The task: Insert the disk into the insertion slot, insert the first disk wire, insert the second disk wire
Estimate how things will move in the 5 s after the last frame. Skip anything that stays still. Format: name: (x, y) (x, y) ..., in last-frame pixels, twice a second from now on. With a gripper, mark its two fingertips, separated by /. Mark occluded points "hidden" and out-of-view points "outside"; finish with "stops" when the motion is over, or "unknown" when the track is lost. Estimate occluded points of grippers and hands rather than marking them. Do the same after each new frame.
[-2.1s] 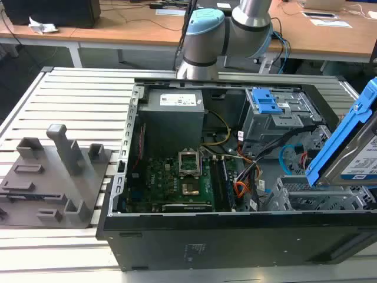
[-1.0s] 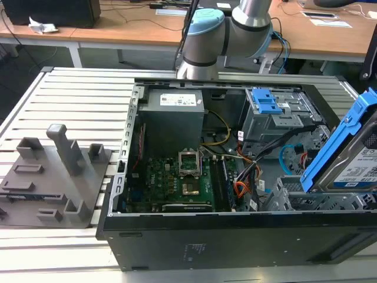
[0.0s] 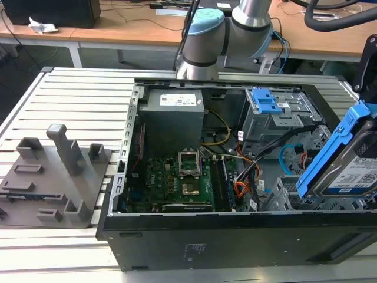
hard disk in blue caddy: (355, 155) (352, 157) (350, 157) (345, 153) (340, 147) (337, 149) (333, 152) (330, 156) (327, 160) (321, 170) (314, 182)
gripper: (350, 131)/(362, 148) (346, 136)/(359, 152) (345, 138)/(357, 154) (339, 131)/(351, 147) (332, 126)/(342, 141) (327, 129)/(336, 144) (325, 132)/(334, 146) (322, 135)/(331, 149) (318, 143)/(326, 157) (315, 146)/(323, 160) (315, 146)/(323, 160)

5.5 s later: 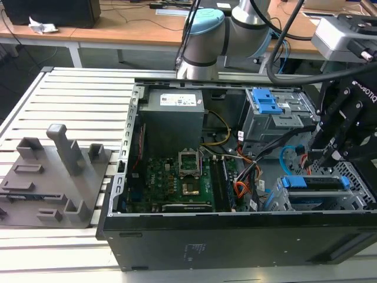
gripper: (314, 144)/(325, 162) (317, 150)/(321, 156) (319, 153)/(319, 153) (324, 153)/(325, 153) (322, 157)/(322, 157) (318, 163)/(318, 163) (317, 164)/(318, 164) (317, 164)/(318, 164) (318, 164)/(318, 164) (315, 159)/(321, 169) (318, 148)/(323, 158)

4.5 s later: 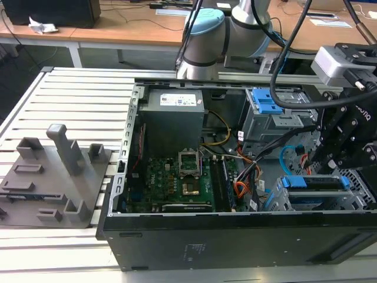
red and orange power wire: (307, 161) (307, 161) (307, 161) (307, 162) (308, 162) (308, 163) (308, 163) (308, 164) (309, 165) (310, 166) (313, 168)
gripper: (315, 159)/(321, 169) (318, 148)/(323, 158) (315, 146)/(320, 155) (313, 147)/(318, 156) (314, 150)/(316, 153) (315, 152)/(317, 154) (317, 155)/(319, 158) (318, 156)/(319, 159) (317, 158)/(319, 160) (320, 159)/(321, 162) (323, 165)/(325, 168)

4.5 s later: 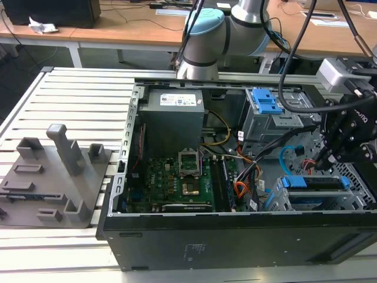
red and orange power wire: (310, 166) (313, 168) (314, 169) (315, 169) stops
gripper: (320, 159)/(321, 162) (323, 165)/(325, 168) (325, 168)/(327, 171) (327, 168)/(329, 171) (327, 169)/(329, 172) (327, 171)/(329, 174) (326, 173)/(328, 176) (325, 172)/(328, 178) (332, 163)/(336, 170) (340, 156)/(340, 156) (340, 155)/(340, 155)

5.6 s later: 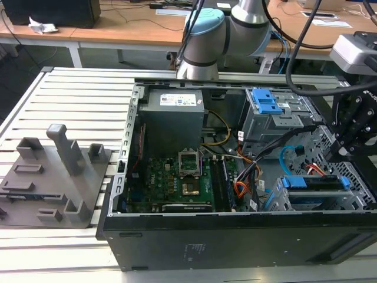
gripper: (331, 155)/(332, 156) (320, 156)/(320, 156) (318, 156)/(318, 156) (318, 156)/(318, 156) (316, 153)/(319, 159) (314, 149)/(320, 159) (310, 141)/(315, 151) (307, 141)/(313, 150) (301, 139)/(307, 147) (296, 138)/(301, 147) (294, 143)/(300, 152)

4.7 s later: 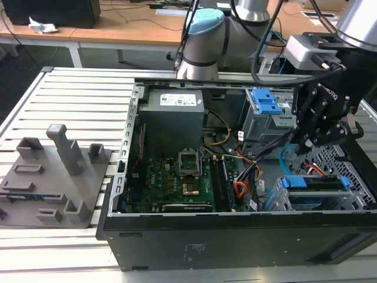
blue data cable: (289, 156) (289, 156) (289, 157) (290, 159) (292, 162) (294, 164) (294, 165) (294, 165) (295, 166) stops
gripper: (294, 140)/(300, 148) (294, 143)/(300, 152) (296, 145)/(298, 149) (297, 148)/(299, 150) (302, 157)/(304, 160) (305, 164)/(307, 166) (308, 166)/(310, 169) (308, 169)/(309, 171) (307, 170)/(309, 172) (309, 171)/(311, 174) (313, 168)/(315, 171)

